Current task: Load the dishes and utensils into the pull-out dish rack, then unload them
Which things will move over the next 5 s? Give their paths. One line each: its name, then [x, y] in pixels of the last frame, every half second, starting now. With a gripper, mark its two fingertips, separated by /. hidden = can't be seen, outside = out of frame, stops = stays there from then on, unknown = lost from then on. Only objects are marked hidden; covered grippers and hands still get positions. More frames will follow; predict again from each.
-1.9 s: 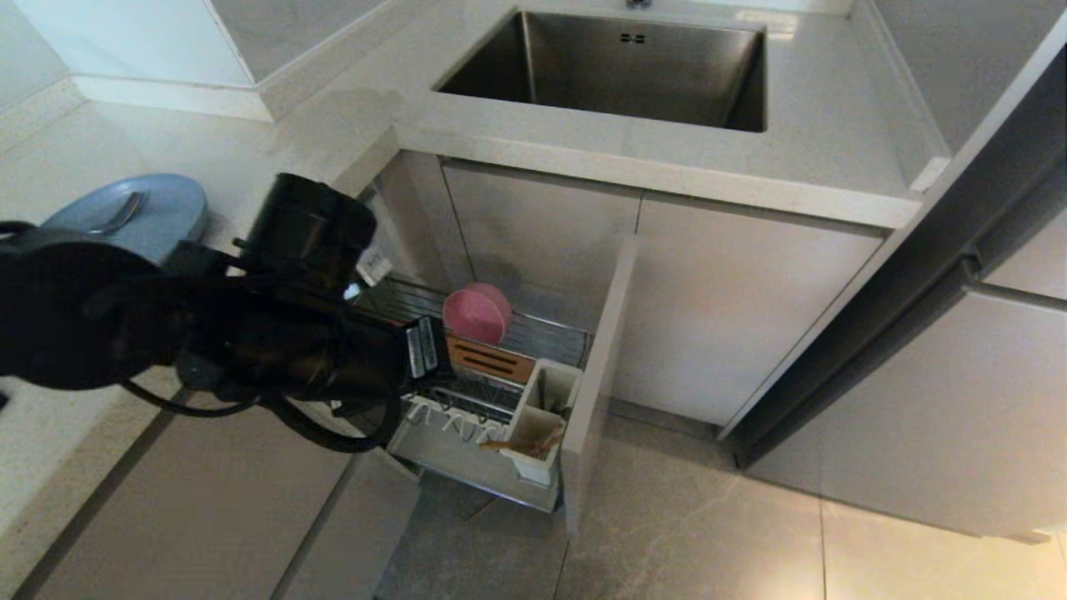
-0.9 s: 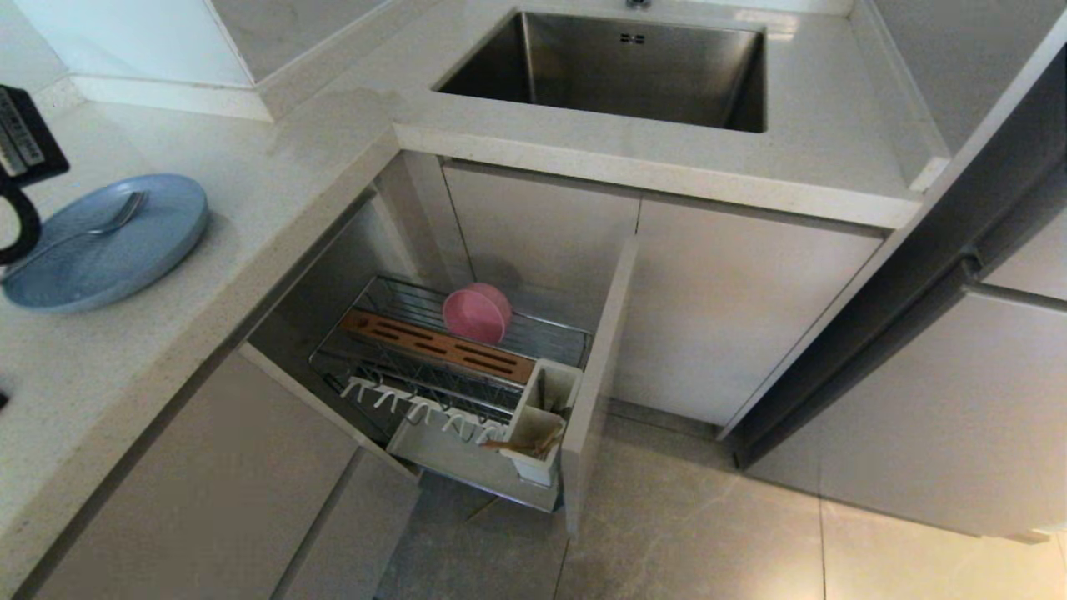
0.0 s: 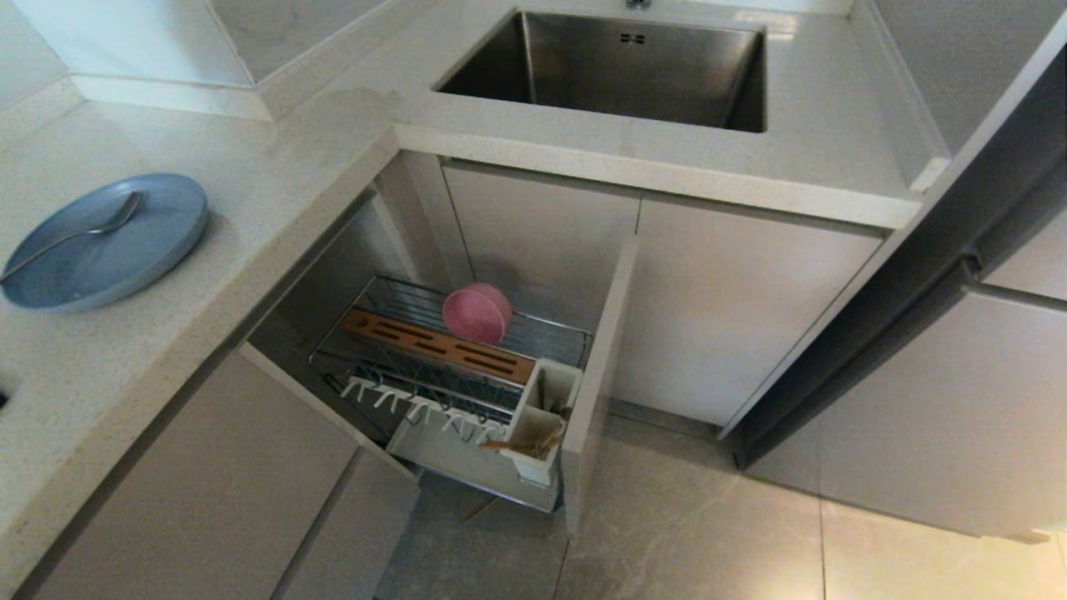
robot's left gripper: outside outside outside outside/[15, 247] outside/[50, 239] outside/[92, 248] outside/[113, 256] [13, 261]/[113, 259] [67, 258]/[73, 258] [61, 252]/[66, 252] [33, 208]/[38, 208]

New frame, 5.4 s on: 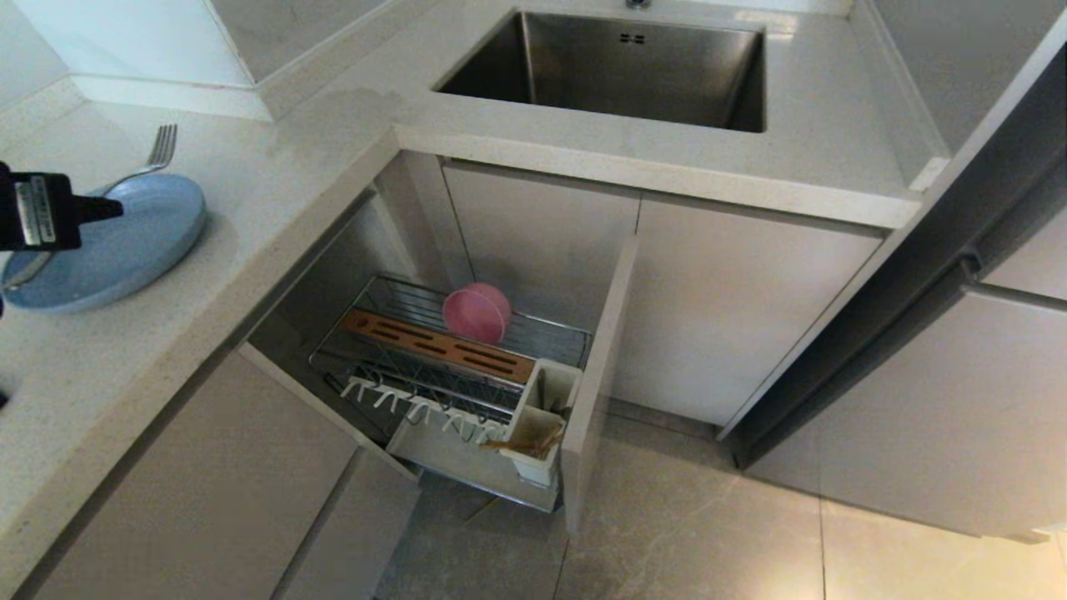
metal fork: [93, 202] [164, 244] [234, 286] [312, 327] [391, 367] [446, 393] [472, 403] [498, 412] [516, 417] [523, 416] [529, 411]
robot's left gripper: [95, 204]/[100, 204] [176, 220]/[181, 221] [258, 277]/[261, 278] [342, 351]/[345, 352] [408, 375]/[411, 376] [464, 394]/[467, 395] [493, 398]/[495, 399] [502, 415]/[505, 416] [518, 412]/[520, 414] [523, 414]/[526, 415] [530, 399]/[533, 400]

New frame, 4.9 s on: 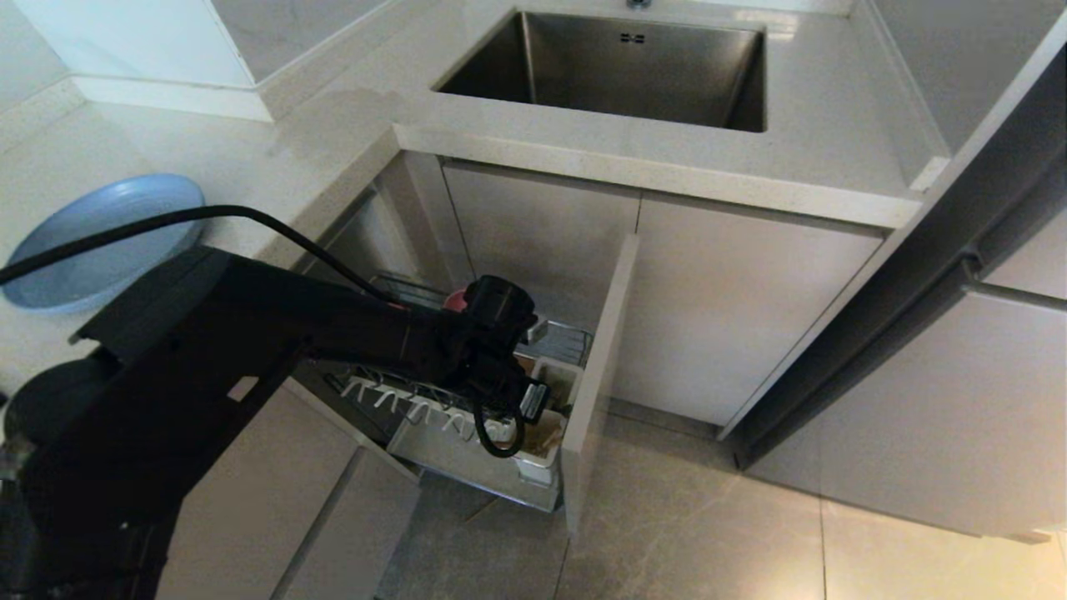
robot's left gripper: [530, 399]/[532, 400] [535, 391]/[537, 392] [539, 385]/[540, 385] [536, 374]/[537, 374] [517, 319]/[519, 319] [468, 237]/[469, 237] [353, 131]/[355, 131] [117, 17]/[120, 17] [24, 74]/[28, 73] [105, 147]/[109, 147] [92, 176]/[169, 158]

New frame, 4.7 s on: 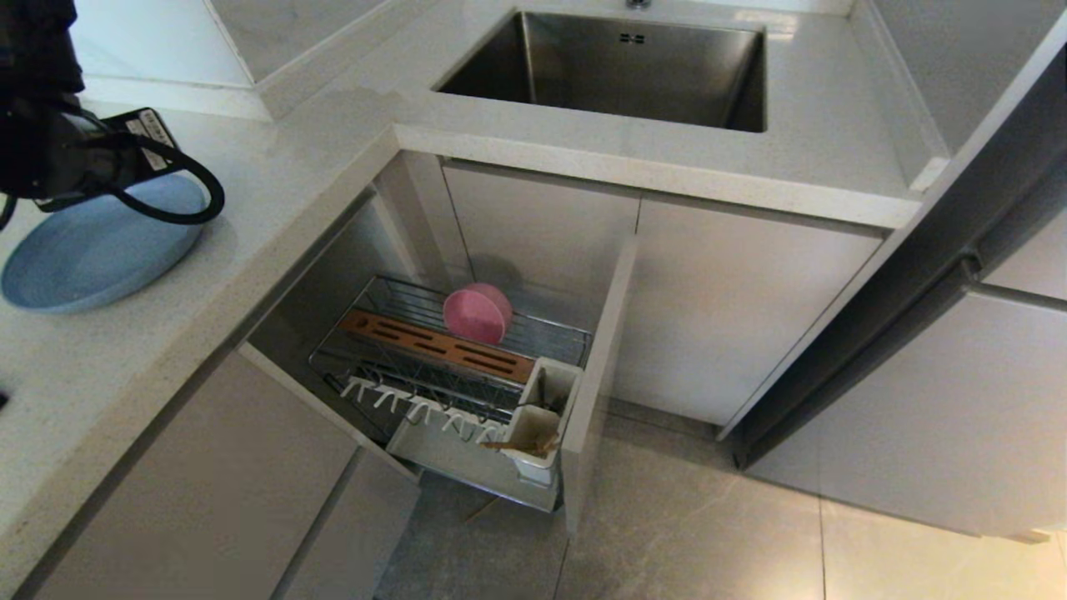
blue plate: [105, 242] [105, 242] [105, 242] [105, 242] [105, 242] [102, 241] [87, 240] [85, 241] [70, 210] [46, 140] [106, 130]
robot's left gripper: [98, 159]/[134, 151] [98, 186]/[185, 164] [120, 211]/[215, 180] [127, 217]/[225, 183] [130, 219]/[227, 185] [166, 209]/[201, 196] [177, 204]/[185, 201] [163, 186]/[171, 183] [95, 109]/[101, 107] outside outside

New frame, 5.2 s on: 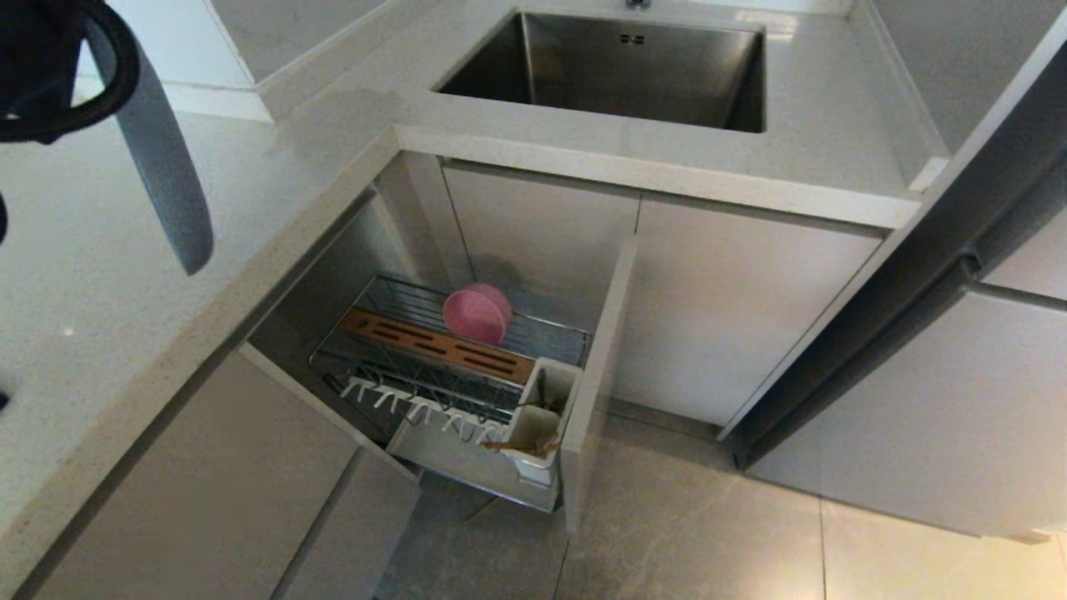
blue plate: [148, 140] [244, 180] [339, 220] [409, 258] [428, 295] [426, 316] [427, 326] [428, 333] [434, 341] stops
robot's left gripper: outside [138, 0]/outside [296, 78]/[297, 72] [387, 149]/[389, 144] [415, 202]/[417, 199] [418, 241]/[419, 238] [422, 248]/[423, 245] [423, 266]/[424, 263] [425, 277]/[426, 274] [427, 286]/[428, 284] [428, 288]/[429, 286]

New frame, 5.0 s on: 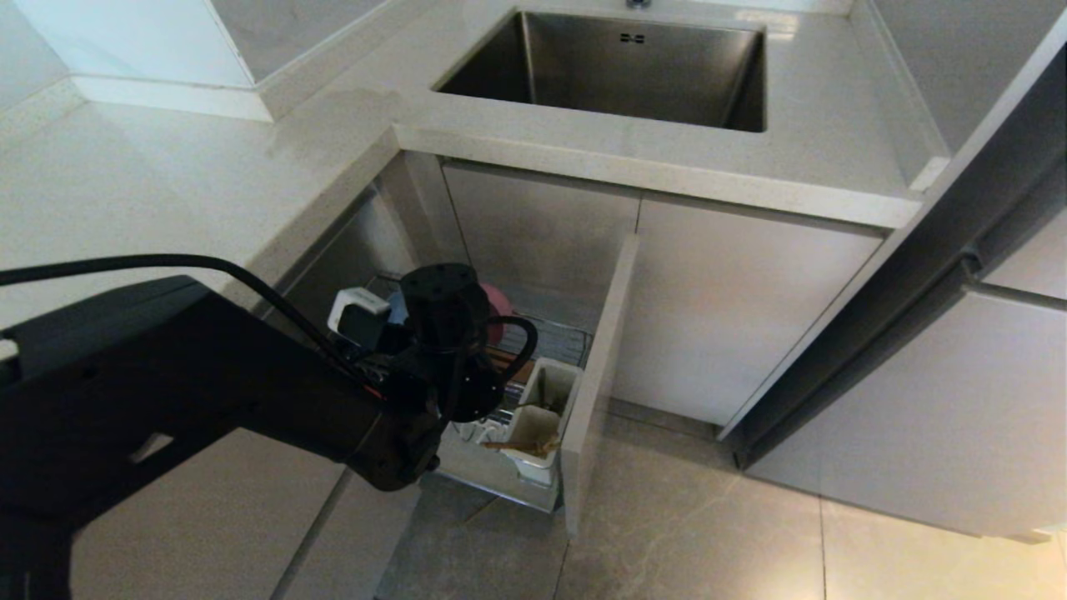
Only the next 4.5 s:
robot's left gripper: [428, 288]/[429, 286] [427, 269]/[428, 266] [428, 267]/[429, 265] [430, 279]/[431, 276] [435, 293]/[436, 290] [434, 267]/[435, 264] [433, 260]/[434, 257] [437, 276]/[438, 274] [438, 289]/[439, 287] [441, 300]/[442, 298]

